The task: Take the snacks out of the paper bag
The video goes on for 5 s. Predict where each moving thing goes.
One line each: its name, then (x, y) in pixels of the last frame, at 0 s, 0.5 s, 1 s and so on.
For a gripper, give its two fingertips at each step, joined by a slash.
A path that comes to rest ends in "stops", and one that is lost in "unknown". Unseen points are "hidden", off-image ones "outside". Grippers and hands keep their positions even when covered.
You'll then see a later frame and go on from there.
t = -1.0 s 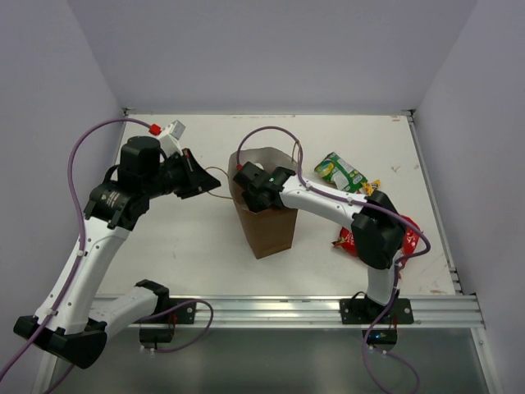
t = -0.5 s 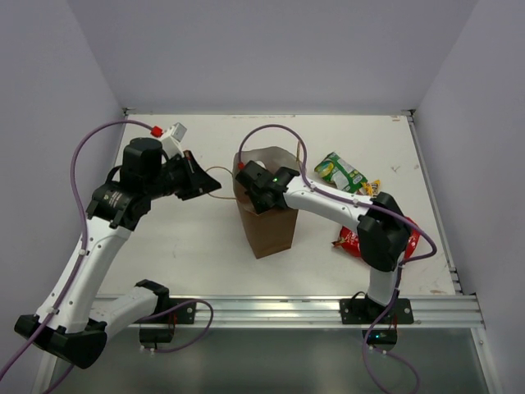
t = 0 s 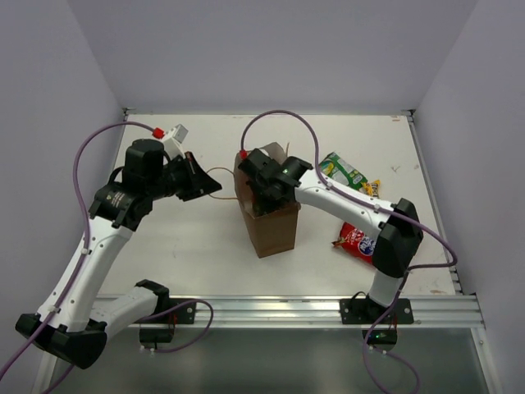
red fruit candy bag: (266, 205) (268, 188) (268, 157) (302, 118) (374, 124) (338, 190) (321, 199) (329, 201) stops
robot's left gripper: (220, 186)/(220, 186) (220, 188)/(220, 187) (218, 188)/(218, 188) (216, 188)/(216, 188) (216, 188)/(216, 188) (216, 187)/(217, 186) (215, 186)/(219, 185) (213, 187)/(223, 185) (209, 188)/(227, 184) (201, 180)/(225, 174) (184, 193)/(209, 188)
robot's right gripper: (265, 209)/(267, 208) (266, 191)/(268, 190) (264, 155)/(266, 154) (303, 114)/(306, 113) (372, 125)/(375, 125) (336, 182)/(338, 181) (318, 195)/(320, 195) (317, 199)/(338, 202) (325, 165)/(354, 170) (331, 160)/(362, 163) (330, 177)/(359, 179)

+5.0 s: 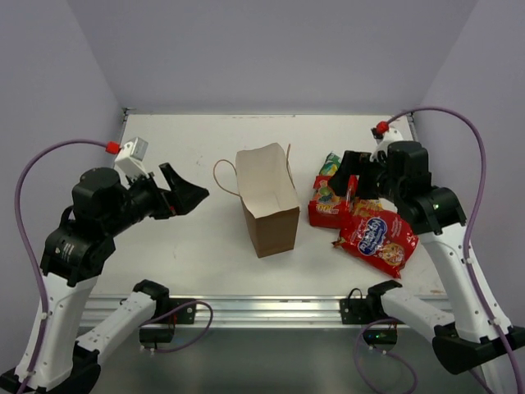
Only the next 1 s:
robot's left gripper: (183, 195)/(208, 190) (173, 219)/(196, 215) (172, 225)/(194, 219)
robot's right gripper: (329, 181)/(358, 182) (329, 213)/(352, 215) (328, 227)/(347, 233)

